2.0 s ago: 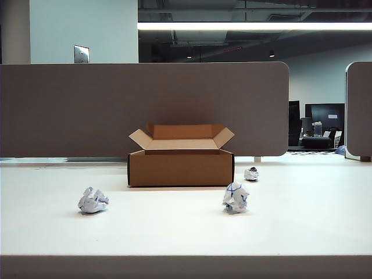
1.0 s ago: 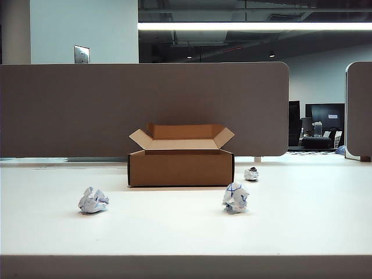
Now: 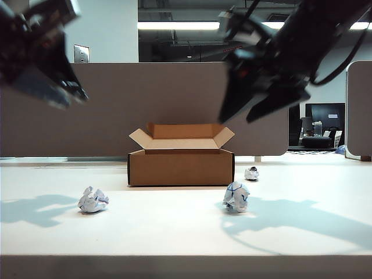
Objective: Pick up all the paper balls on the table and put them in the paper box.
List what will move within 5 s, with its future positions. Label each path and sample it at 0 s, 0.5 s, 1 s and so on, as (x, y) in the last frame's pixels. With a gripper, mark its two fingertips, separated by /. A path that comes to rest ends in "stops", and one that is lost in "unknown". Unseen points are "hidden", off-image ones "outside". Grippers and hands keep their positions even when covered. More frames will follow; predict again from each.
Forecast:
crumpled white paper ball: (93, 201) (93, 201) (93, 201) (91, 200) (89, 200) (87, 199) (101, 169) (144, 93) (154, 123) hidden hidden
paper ball with blue lines: (236, 198) (236, 198) (236, 198) (236, 198) (238, 197) (244, 197) (234, 173) (203, 99) hidden hidden hidden
robot's left gripper: (69, 105)/(84, 101) (79, 166)/(96, 165) (89, 198)/(106, 197) (87, 204)/(105, 206) (88, 201)/(106, 204) (94, 202)/(99, 203) (113, 165)/(119, 165) (152, 84)/(158, 83) (155, 104)/(168, 102) (155, 106)/(167, 105) (154, 108)/(166, 106)
robot's right gripper: (221, 120)/(247, 119) (210, 156)/(246, 155) (212, 167)/(248, 164) (211, 181)/(250, 180) (213, 201)/(243, 200) (226, 203)/(232, 203) (220, 188)/(224, 188) (190, 95)/(193, 95) (195, 121)/(208, 122) (224, 137)/(239, 135) (245, 148)/(261, 147)

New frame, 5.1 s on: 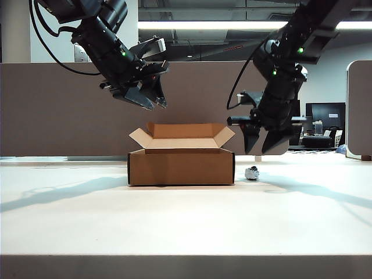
robot's left gripper: (153, 108)/(166, 107) (150, 113)/(162, 111) (145, 107)/(158, 106) (145, 107)/(157, 106) (143, 110)/(156, 109) (143, 111)/(155, 110) (141, 113)/(153, 113) (141, 113)/(153, 113) (137, 114)/(150, 114) stops
robot's right gripper: (245, 153)/(261, 153) (244, 157)/(262, 159) (275, 155)/(293, 156) (252, 146)/(267, 150) (247, 156)/(261, 161) (246, 156)/(260, 163) (247, 160)/(260, 167) (247, 159)/(260, 166) (247, 163)/(260, 170) (250, 165)/(255, 168) (254, 167)/(254, 167)

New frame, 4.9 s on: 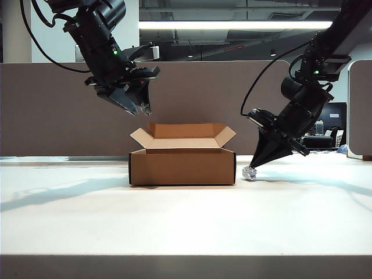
small paper ball with black mark: (249, 173) (249, 157) (193, 121) hidden hidden hidden hidden hidden hidden hidden hidden
robot's left gripper: (137, 114)/(150, 114) (137, 113)/(150, 114) (137, 112)/(150, 112) (141, 102)/(142, 102) (123, 26)/(124, 26) outside outside outside outside outside outside
robot's right gripper: (252, 166)/(252, 166) (257, 142)/(258, 142) (193, 98)/(193, 98) (193, 106)/(206, 113) (230, 45)/(247, 53) outside outside outside outside outside outside

